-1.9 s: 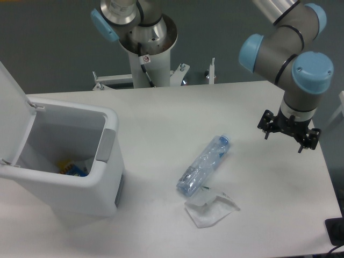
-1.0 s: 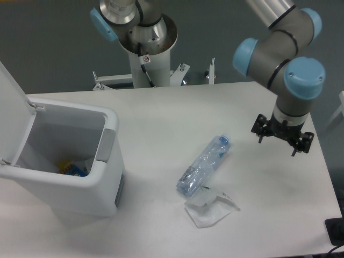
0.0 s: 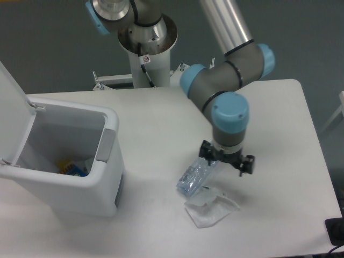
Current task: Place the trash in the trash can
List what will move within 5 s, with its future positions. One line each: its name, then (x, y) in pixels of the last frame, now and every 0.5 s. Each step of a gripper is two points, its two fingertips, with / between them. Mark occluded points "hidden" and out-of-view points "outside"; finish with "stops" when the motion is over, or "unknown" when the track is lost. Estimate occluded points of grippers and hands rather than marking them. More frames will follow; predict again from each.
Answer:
clear plastic bottle: (204, 166) (204, 166) (204, 166) (204, 166) (204, 163) (204, 170) (203, 185) (194, 192) (159, 170) (90, 154) (69, 150)
gripper: (243, 174)/(214, 164) (219, 176)/(192, 164) (208, 184)/(183, 171) (203, 186)/(182, 176) (201, 184)/(188, 178) (209, 182)/(195, 176) (207, 200)/(190, 195) (203, 208)/(182, 201) (170, 184)/(145, 169) (76, 165)/(52, 145) (64, 170)/(34, 142)

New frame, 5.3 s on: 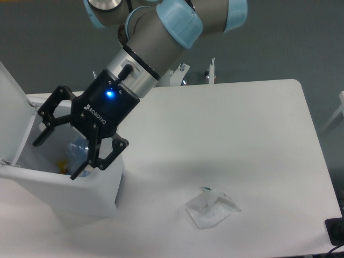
clear plastic bottle: (80, 153) (86, 163) (86, 163) (86, 163) (86, 163) (86, 163) (86, 163) (86, 163) (86, 163) (86, 163) hidden
white plastic wrapper: (211, 209) (211, 209) (211, 209) (211, 209) (212, 206) (213, 203) (214, 207) (211, 213) (203, 208) (160, 180) (103, 154)
gripper: (71, 174)/(37, 143) (141, 188)/(101, 161) (212, 200)/(178, 187) (224, 204)/(194, 193) (211, 206)/(187, 197) (198, 203)/(198, 203) (199, 204)/(199, 204) (199, 215)/(199, 215) (192, 205)/(192, 205) (156, 171)/(156, 171) (84, 134)/(84, 134)

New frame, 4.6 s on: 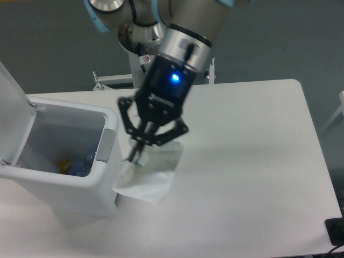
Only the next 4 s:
white plastic wrapper: (149, 173) (90, 149) (76, 160) (63, 170) stops
gripper: (139, 161)/(139, 161) (73, 131)/(71, 130) (81, 139)/(41, 115) (129, 144)/(88, 124) (232, 161)/(195, 150) (287, 154)/(252, 148) (304, 151)/(271, 142) (294, 145)/(265, 132) (296, 139)/(268, 123)

